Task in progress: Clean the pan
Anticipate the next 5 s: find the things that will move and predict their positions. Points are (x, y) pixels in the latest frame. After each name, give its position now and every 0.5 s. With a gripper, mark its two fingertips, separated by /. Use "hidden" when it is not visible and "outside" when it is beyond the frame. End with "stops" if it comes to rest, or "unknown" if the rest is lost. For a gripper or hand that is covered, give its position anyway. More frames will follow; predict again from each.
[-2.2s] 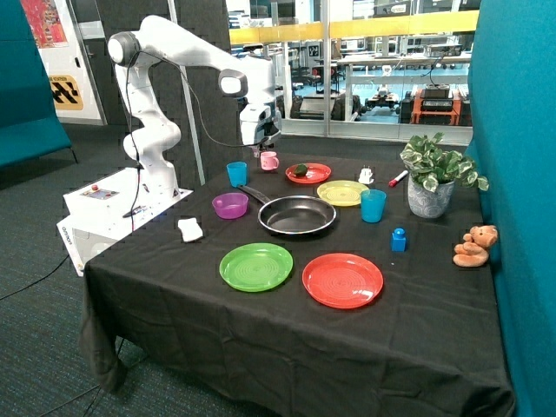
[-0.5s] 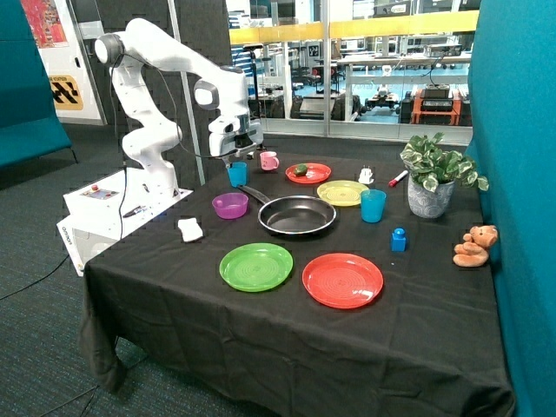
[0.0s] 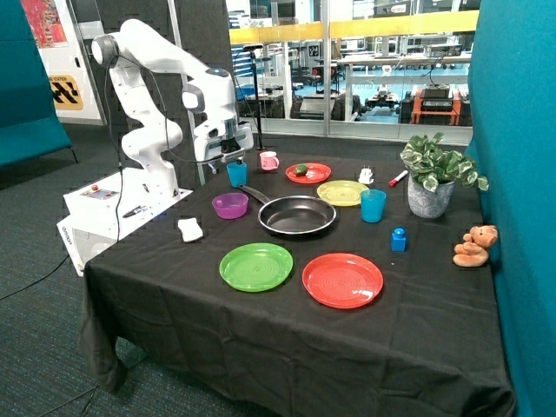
gripper: (219, 173)/(238, 166) (216, 175)/(226, 172) (215, 177)/(221, 175) (201, 185)/(216, 181) (185, 193)/(204, 187) (179, 200)/(200, 193) (178, 207)/(198, 200) (179, 213)/(196, 207) (177, 220)/(193, 214) (184, 221)/(189, 220) (189, 222)/(189, 221)

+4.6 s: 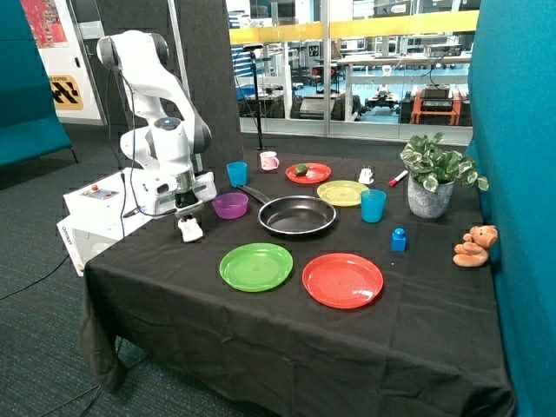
gripper: (185, 221)/(188, 220) (189, 222)/(189, 222) (195, 220)/(195, 220) (190, 220)/(205, 214) (177, 222)/(200, 214) (170, 227)/(195, 218) (170, 231)/(195, 223) (172, 233)/(196, 224) (175, 233)/(199, 225) (180, 234)/(203, 225) (182, 236)/(205, 227)

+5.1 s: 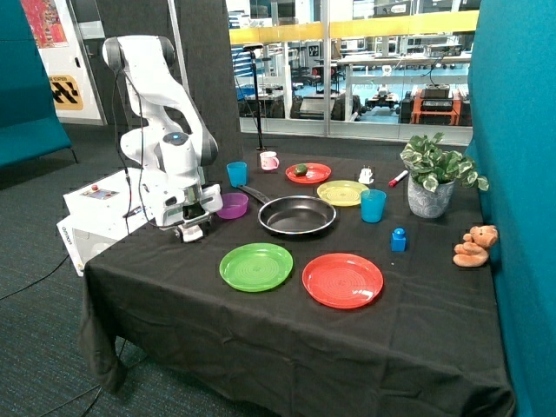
white cloth: (190, 229) (193, 229) (196, 228) (201, 220) (207, 210) (216, 200) (237, 191) (259, 185) (275, 186) (282, 190) (285, 195)
gripper: (183, 235)/(204, 227) (188, 235)/(201, 230) (191, 232)/(201, 228) (198, 223)/(199, 222) (201, 217)/(201, 217) (216, 202)/(216, 202) (235, 192)/(235, 192) (262, 186)/(262, 186) (278, 188)/(279, 188) (284, 193)/(285, 193) (285, 201)/(285, 201)

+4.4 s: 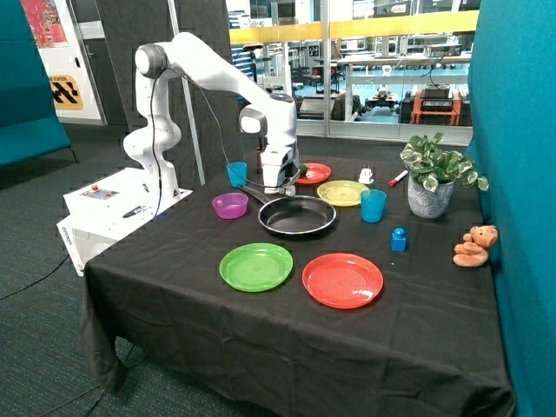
white cloth: (281, 189) (284, 194) (287, 199) (289, 203) (295, 206) (300, 209) (306, 212) (300, 218) (288, 217) (285, 213) (293, 208)
gripper: (284, 192)/(284, 192) (285, 200)/(285, 199) (286, 204)/(286, 204) (292, 205)/(292, 205) (297, 208)/(297, 208) (306, 210)/(306, 210) (309, 214)/(309, 214) (302, 220)/(302, 220) (290, 219)/(290, 219) (286, 214)/(286, 214) (295, 210)/(295, 210)

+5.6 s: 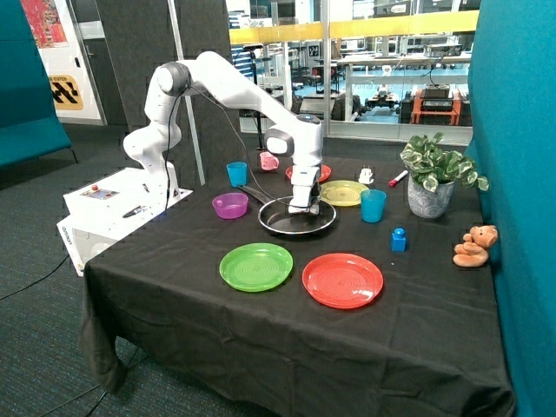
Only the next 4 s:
white cloth: (305, 208) (303, 214) (298, 218) (287, 218) (288, 215) (295, 210) (299, 203) (297, 192) (292, 182)
gripper: (307, 210)/(308, 210) (307, 216)/(307, 216) (300, 220)/(300, 220) (289, 220)/(289, 220) (290, 216)/(290, 216) (298, 212)/(298, 212) (303, 206)/(303, 205) (300, 194)/(300, 194) (293, 184)/(294, 184)

